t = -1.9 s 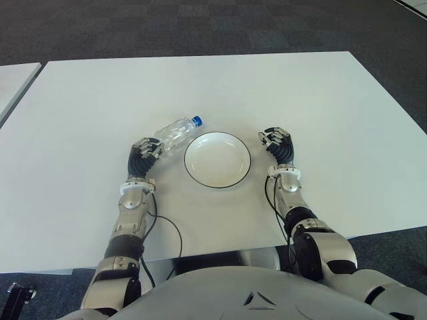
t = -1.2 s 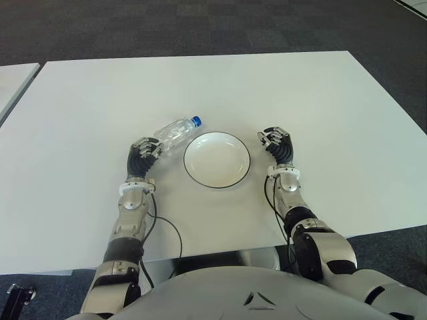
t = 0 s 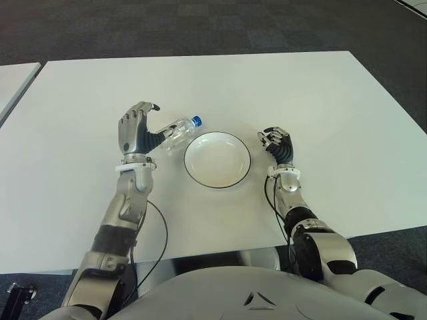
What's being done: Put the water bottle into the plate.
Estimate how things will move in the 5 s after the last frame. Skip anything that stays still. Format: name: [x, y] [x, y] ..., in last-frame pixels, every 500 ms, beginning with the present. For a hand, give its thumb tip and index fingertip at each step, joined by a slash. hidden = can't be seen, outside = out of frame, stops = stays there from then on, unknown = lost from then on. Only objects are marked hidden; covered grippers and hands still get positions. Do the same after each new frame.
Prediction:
clear water bottle with blue cap: [176, 133] [176, 133] [176, 133] [177, 131] [177, 130] [175, 129] [173, 127] [172, 127] [170, 126] [168, 125] [166, 124]
left robot hand: [175, 126]/[159, 109] [186, 121]/[163, 86] [191, 126]/[171, 97] [189, 131]/[171, 104] [186, 135]/[170, 111] [183, 139]/[169, 114] [178, 141]/[164, 115] [176, 141]/[162, 118] [176, 140]/[160, 119] [174, 138]/[157, 119] [173, 136]/[155, 119]

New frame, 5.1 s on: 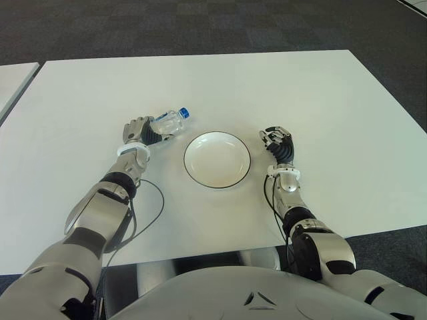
clear water bottle with blue cap: [165, 124] [163, 108] [163, 89] [182, 92] [201, 110] [206, 126] [211, 142] [214, 151] [213, 149] [211, 146] [210, 145]
left robot hand: [173, 136]/[154, 119] [173, 121]/[150, 105] [175, 105]/[149, 85] [192, 111]/[167, 84] [207, 129]/[188, 98] [209, 143]/[195, 113] [211, 157]/[203, 128] [211, 165]/[208, 134] [211, 163]/[210, 129] [210, 161]/[211, 124] [209, 159]/[209, 121]

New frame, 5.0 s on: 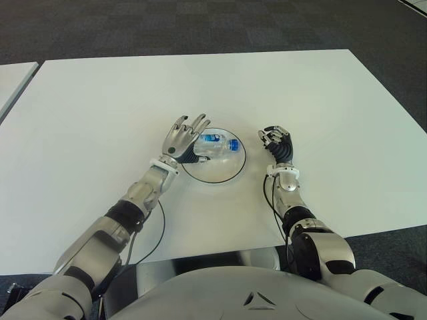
clear water bottle with blue cap: [210, 145] [209, 143] [212, 147] [215, 151] [218, 155] stops
left robot hand: [209, 159]/[209, 121] [209, 155]/[207, 117] [208, 149]/[198, 111] [208, 143]/[189, 105] [207, 137]/[180, 99] [191, 131]/[158, 102] [176, 126]/[137, 105] [161, 125]/[124, 112] [148, 131]/[124, 124] [143, 137]/[135, 131] [149, 141]/[149, 137]

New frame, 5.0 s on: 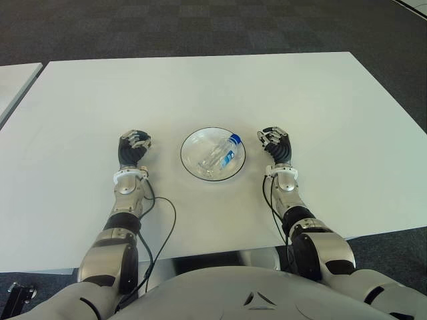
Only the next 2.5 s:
left robot hand: [149, 141]/[149, 137] [161, 136]/[157, 132] [165, 138]/[162, 134] stops

